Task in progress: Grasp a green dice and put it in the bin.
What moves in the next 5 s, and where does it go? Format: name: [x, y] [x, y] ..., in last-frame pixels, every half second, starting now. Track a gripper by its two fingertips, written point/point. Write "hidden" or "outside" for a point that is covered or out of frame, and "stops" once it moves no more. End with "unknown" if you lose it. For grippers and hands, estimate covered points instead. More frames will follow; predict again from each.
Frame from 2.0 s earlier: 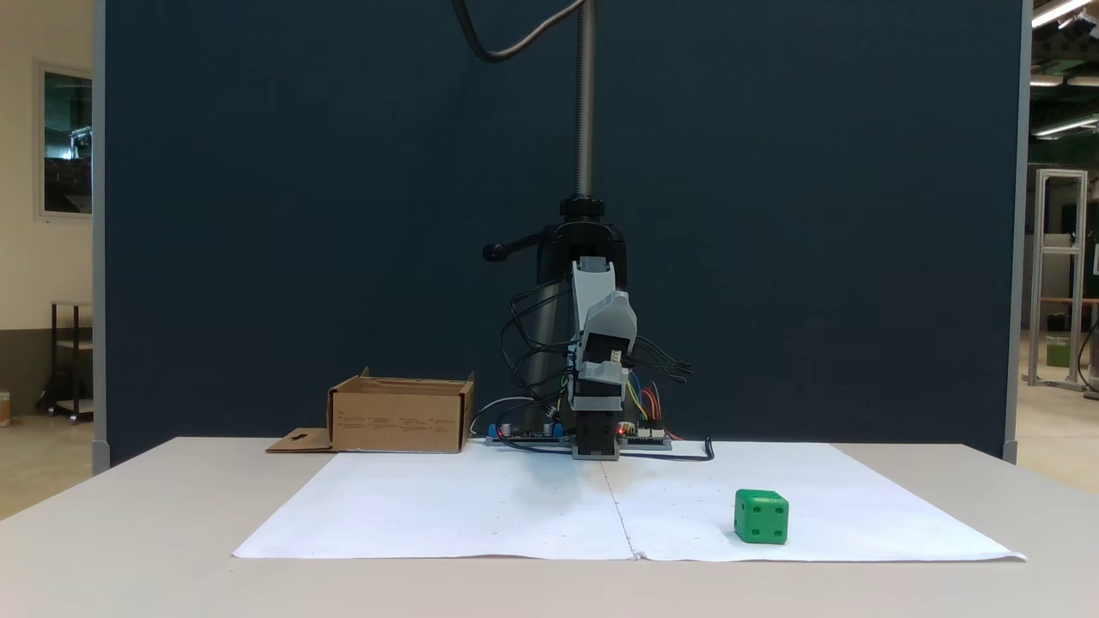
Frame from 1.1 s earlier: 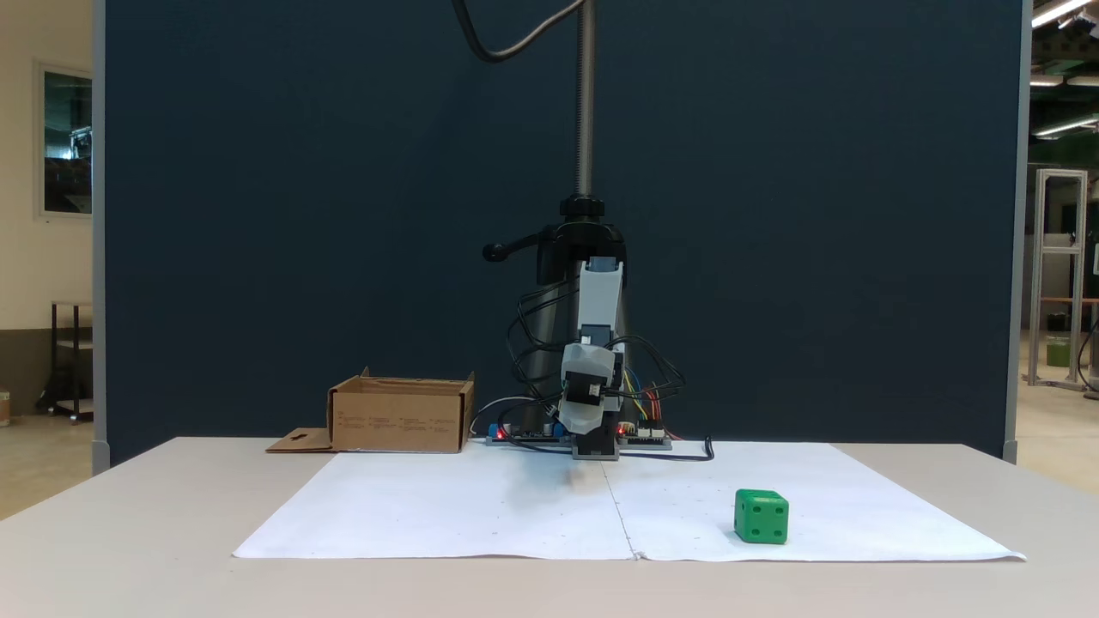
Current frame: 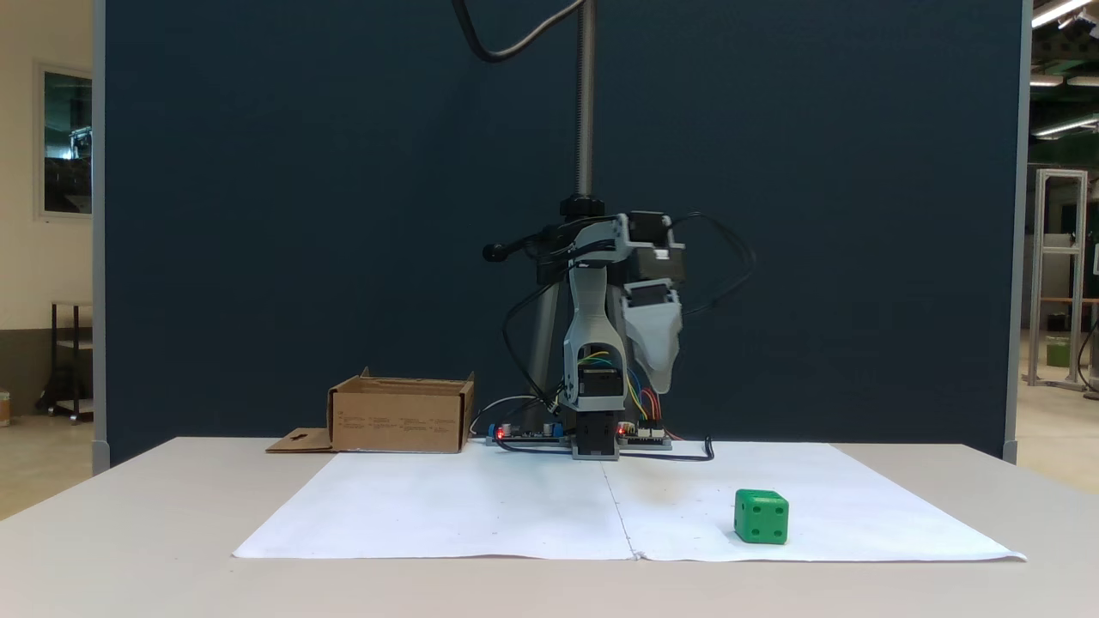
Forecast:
green dice: [761, 517] [761, 517] [761, 517] [761, 517] [761, 517] [761, 517] [761, 517] [740, 500] [637, 419] [534, 337] [442, 313]
gripper: [724, 311]/[688, 351] [797, 379]/[742, 399] [842, 397]/[781, 420] [860, 450]/[795, 468] [882, 455]/[816, 479] [884, 473]/[818, 495] [883, 500]/[816, 518] [881, 518]/[821, 533] [839, 526]/[804, 536] [557, 310]/[545, 333] [355, 258]/[368, 282]

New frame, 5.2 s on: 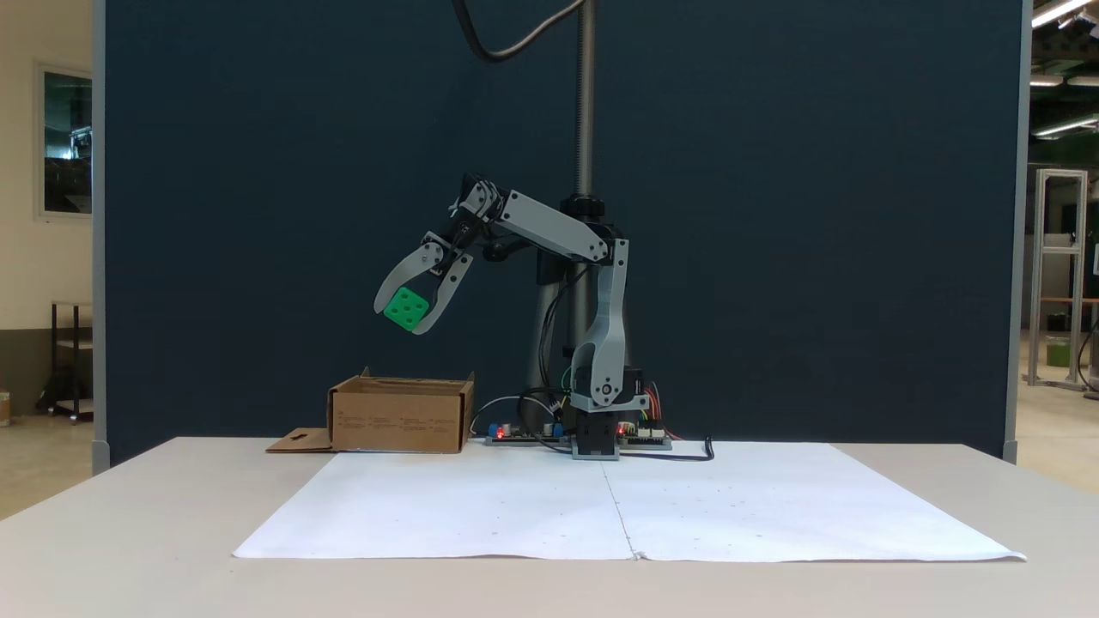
green dice: [407, 309] [412, 343] hidden hidden hidden hidden hidden hidden hidden hidden hidden
gripper: [334, 263]/[350, 285] [344, 313]/[359, 328] [353, 360]/[370, 376] [338, 344]/[361, 370] [296, 182]/[310, 234] [474, 228]/[480, 294] [609, 352]/[604, 406] [601, 354]/[598, 409] [606, 283]/[605, 335] [604, 238]/[604, 276] [604, 237]/[604, 274]

